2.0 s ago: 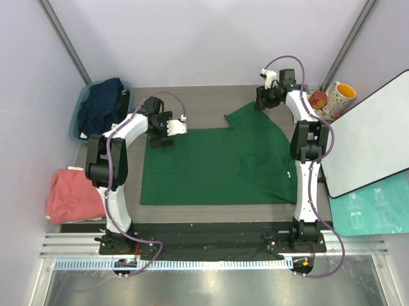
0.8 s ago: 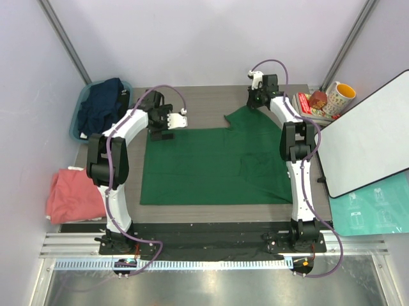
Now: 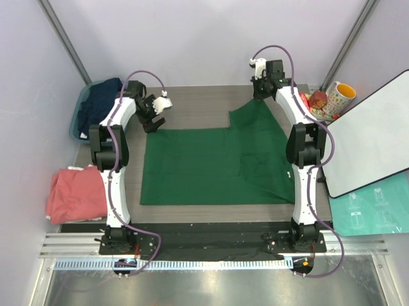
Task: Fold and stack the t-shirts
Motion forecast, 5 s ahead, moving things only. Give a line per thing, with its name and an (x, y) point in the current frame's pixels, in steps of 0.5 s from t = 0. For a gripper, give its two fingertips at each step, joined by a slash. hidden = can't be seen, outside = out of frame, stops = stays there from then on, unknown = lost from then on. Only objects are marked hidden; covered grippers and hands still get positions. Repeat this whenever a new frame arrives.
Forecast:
green t-shirt: (222, 161) (222, 161) (222, 161) (222, 160) (220, 157) (219, 156) (216, 153) (214, 157) (214, 163) (213, 168) (213, 169)
robot's left gripper: (150, 115)/(157, 131) (151, 122)/(157, 137) (153, 127)/(156, 136) (149, 125)/(154, 137) (150, 129)/(152, 134) (151, 131)/(151, 131) (150, 115)/(150, 115) (145, 130)/(145, 131) (141, 136)/(141, 137) (140, 142)/(140, 142) (139, 151)/(139, 152)
robot's right gripper: (255, 96)/(255, 96) (259, 93)/(259, 93) (258, 92)/(258, 92) (259, 90)/(259, 90) (258, 91)/(258, 91) (258, 91)/(258, 91) (256, 92)/(256, 92) (254, 112)/(254, 112) (259, 129)/(259, 129) (260, 150)/(260, 150) (263, 156)/(263, 156)

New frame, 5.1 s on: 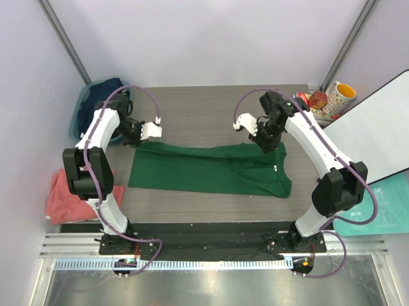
green t-shirt: (213, 170) (214, 160) (212, 151) (210, 152) (211, 157) (210, 163) stops
robot's left gripper: (139, 145)/(139, 146) (145, 129)/(145, 129) (145, 113)/(145, 113) (143, 113)/(143, 113) (141, 126)/(141, 126) (142, 131)/(142, 132) (142, 137)/(142, 137) (141, 143)/(141, 143) (140, 148)/(140, 148) (139, 150)/(138, 151) (138, 142)/(134, 156)
robot's right gripper: (265, 150)/(265, 150) (269, 113)/(269, 113) (268, 97)/(268, 97) (263, 98)/(263, 98) (256, 115)/(256, 115) (257, 138)/(257, 138) (256, 150)/(256, 150) (253, 155)/(253, 155) (257, 165)/(257, 165) (258, 168)/(258, 168) (261, 176)/(258, 164)

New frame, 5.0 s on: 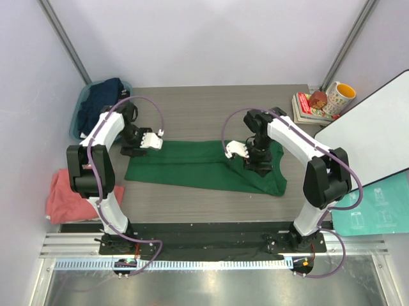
green t-shirt: (210, 166) (210, 165) (213, 160) (221, 149) stops
robot's left gripper: (138, 143)/(134, 157) (138, 134)/(137, 145) (140, 139)/(140, 140) (142, 135)/(142, 136) (145, 134)/(145, 138) (151, 140)/(151, 145) (153, 145)/(153, 150) (153, 148)/(153, 149) (151, 143)/(151, 143) (145, 140)/(145, 148) (146, 131)/(147, 144)
robot's right gripper: (262, 176)/(258, 164) (263, 156)/(263, 156) (264, 150)/(264, 150) (267, 122)/(267, 122) (264, 118)/(268, 112) (263, 121)/(268, 115) (261, 121)/(265, 115) (261, 131)/(265, 125) (260, 135)/(263, 129) (259, 135)/(262, 128) (257, 138)/(261, 130)

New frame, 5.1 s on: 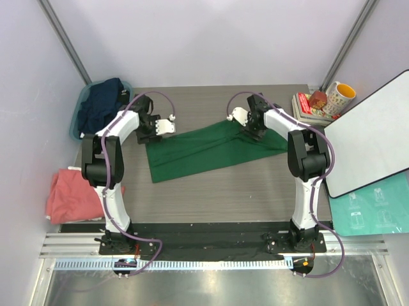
robot's left gripper: (147, 130)/(147, 143) (160, 129)/(160, 143) (160, 129)/(160, 143) (159, 130)/(159, 143) (159, 131)/(159, 144) (160, 131)/(159, 145) (161, 137)/(160, 150) (161, 153)/(161, 161) (163, 161)/(163, 168) (163, 153)/(164, 158) (164, 160)/(164, 165)
robot's right gripper: (256, 139)/(260, 130) (253, 137)/(257, 129) (246, 127)/(251, 117) (247, 136)/(248, 135) (247, 143)/(247, 143) (243, 154)/(243, 148) (253, 134)/(253, 133) stops

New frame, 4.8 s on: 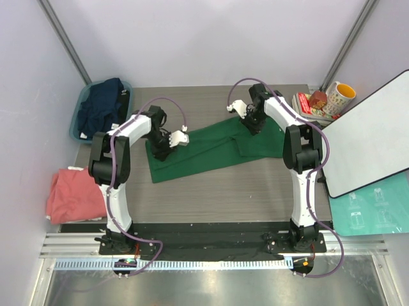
green t-shirt: (224, 146) (221, 149) (221, 149) (221, 149) (218, 142) (221, 147) (224, 149) (224, 149) (223, 147) (223, 141) (222, 135)
robot's left gripper: (164, 156)/(165, 161) (163, 166)/(162, 170) (163, 163)/(162, 168) (162, 161)/(161, 166) (160, 163)/(160, 169) (151, 161)/(151, 166) (146, 157)/(147, 163) (150, 147)/(151, 153) (158, 151)/(158, 156) (150, 152)/(151, 157) (149, 156)/(150, 161)
robot's right gripper: (252, 134)/(252, 134) (250, 126)/(250, 126) (225, 123)/(225, 123) (219, 129)/(219, 129) (218, 119)/(218, 119) (223, 131)/(226, 125) (241, 122)/(245, 114) (259, 130)/(261, 128) (267, 137)/(268, 134) (266, 124)/(268, 122) (263, 110)/(264, 108)

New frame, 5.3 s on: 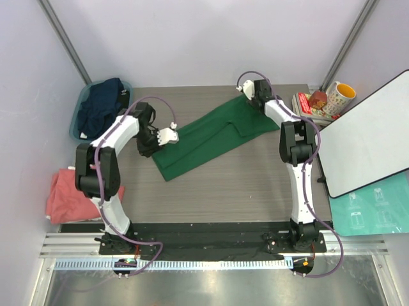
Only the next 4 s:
green t-shirt: (222, 132) (222, 132) (223, 134) (228, 143) (233, 152) (233, 152) (231, 151) (224, 154) (215, 158)
robot's left gripper: (149, 152)/(149, 157) (131, 127)/(134, 131) (126, 118)/(129, 120) (130, 112)/(132, 114) (137, 104)/(140, 107) (147, 111)/(150, 114) (143, 114)/(145, 117) (142, 115)/(144, 118) (143, 119)/(145, 122)
robot's right gripper: (260, 109)/(265, 104) (209, 116)/(209, 116) (188, 146)/(188, 146) (208, 169)/(208, 169) (238, 178)/(238, 178) (251, 111)/(251, 111) (244, 108)/(244, 108) (233, 107)/(233, 107) (206, 111)/(206, 111)

